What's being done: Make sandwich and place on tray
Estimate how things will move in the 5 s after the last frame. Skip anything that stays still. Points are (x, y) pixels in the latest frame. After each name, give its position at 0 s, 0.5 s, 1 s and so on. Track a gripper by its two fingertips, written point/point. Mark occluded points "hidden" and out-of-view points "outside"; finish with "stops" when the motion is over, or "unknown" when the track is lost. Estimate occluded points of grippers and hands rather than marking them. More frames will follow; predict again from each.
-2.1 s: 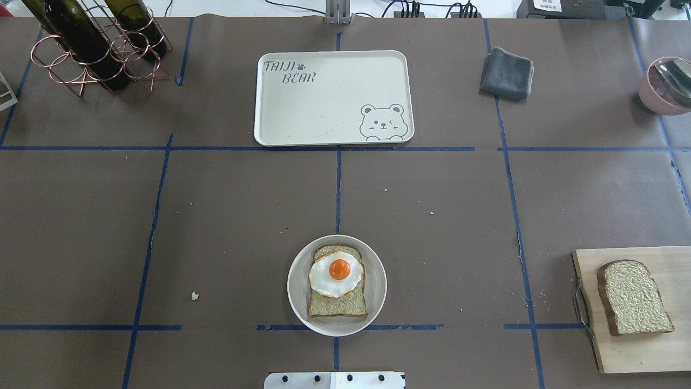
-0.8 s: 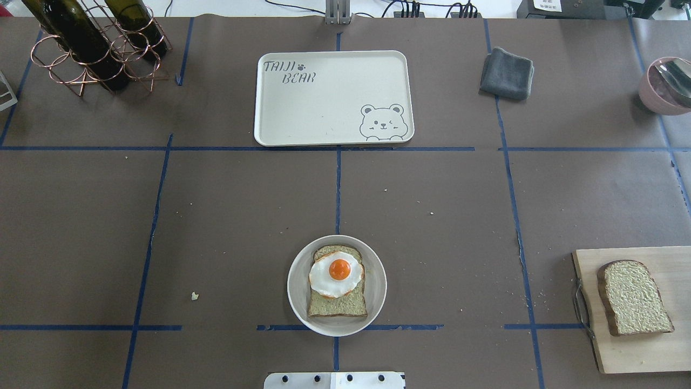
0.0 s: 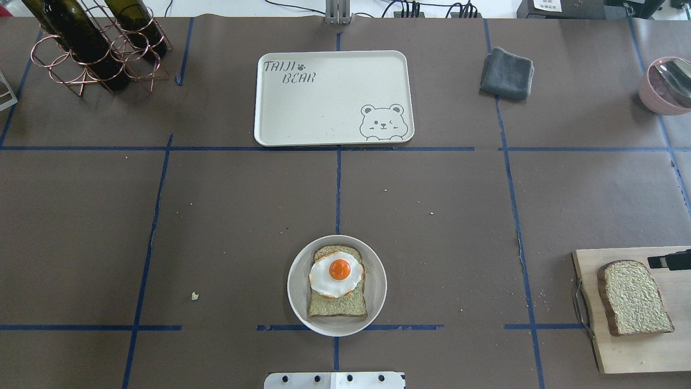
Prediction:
bread slice: (634, 298) (634, 298) (634, 298) (633, 299) (633, 300) (630, 299) (615, 290) (591, 272) (484, 220) (389, 229) (362, 260)
robot's right gripper: (645, 264)/(671, 259) (635, 276)/(658, 271) (630, 281)/(649, 276) (634, 281)/(643, 279) (634, 283)/(643, 280) (636, 283)/(638, 283) (631, 284)/(633, 283) (595, 251)/(596, 250) (491, 199)/(492, 199) (403, 211)/(405, 211) (372, 244)/(374, 243)

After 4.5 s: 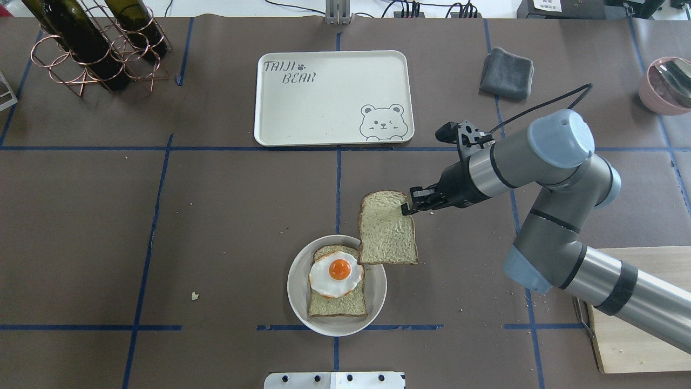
bread slice: (388, 229) (362, 261) (346, 274) stops
robot's left gripper: outside outside outside outside outside outside outside outside/(14, 109) (157, 146)/(191, 157) (251, 226)/(292, 227) (272, 259)/(304, 258)
robot's right gripper: (403, 211)/(404, 211) (372, 244)/(374, 244) (362, 256)/(364, 256) (358, 256)/(360, 256) (359, 247)/(371, 247) (386, 198)/(426, 199) (464, 152)/(505, 145) (588, 133)/(625, 118) outside outside outside

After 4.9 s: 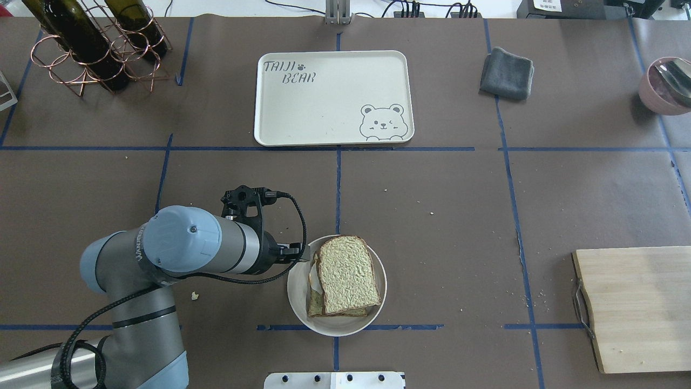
bread slice: (348, 276) (348, 272) (349, 268) (355, 263) (354, 234) (341, 159) (336, 107) (335, 67) (339, 73) (343, 81) (344, 83)
round white plate: (337, 285) (337, 283) (338, 280) (343, 274) (342, 245) (329, 172) (324, 119) (323, 77) (328, 83) (334, 90) (336, 92)
bread slice: (337, 283) (338, 280) (339, 278) (344, 272) (342, 243) (329, 170) (325, 119) (324, 78) (330, 83) (336, 89) (338, 91)
fried egg: (336, 274) (336, 272) (336, 269) (340, 264) (339, 235) (327, 161) (323, 109) (324, 69) (329, 75) (334, 83) (336, 85)
robot's left gripper: (270, 257)/(305, 256) (281, 269)/(301, 268) (290, 276)/(295, 276) (296, 277)/(297, 277) (296, 252)/(297, 252) (280, 175)/(282, 175) (276, 97)/(277, 97) (283, 73)/(284, 73) (288, 76)/(290, 76) (294, 86)/(301, 85) (275, 70)/(309, 69)

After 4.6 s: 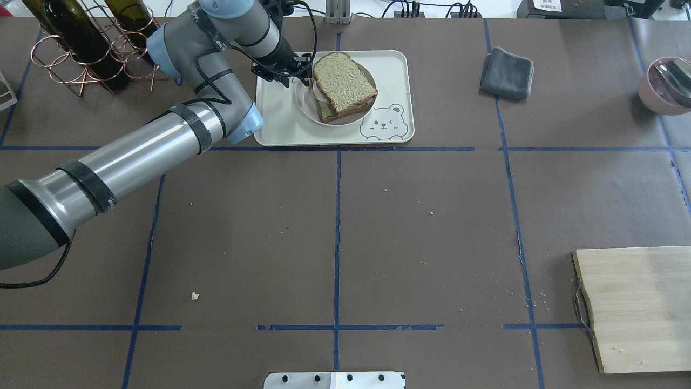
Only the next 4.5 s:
robot's left gripper: (290, 84)/(308, 83) (264, 67)/(300, 67) (178, 65)/(215, 75) (53, 53)/(93, 72) outside outside outside outside stops

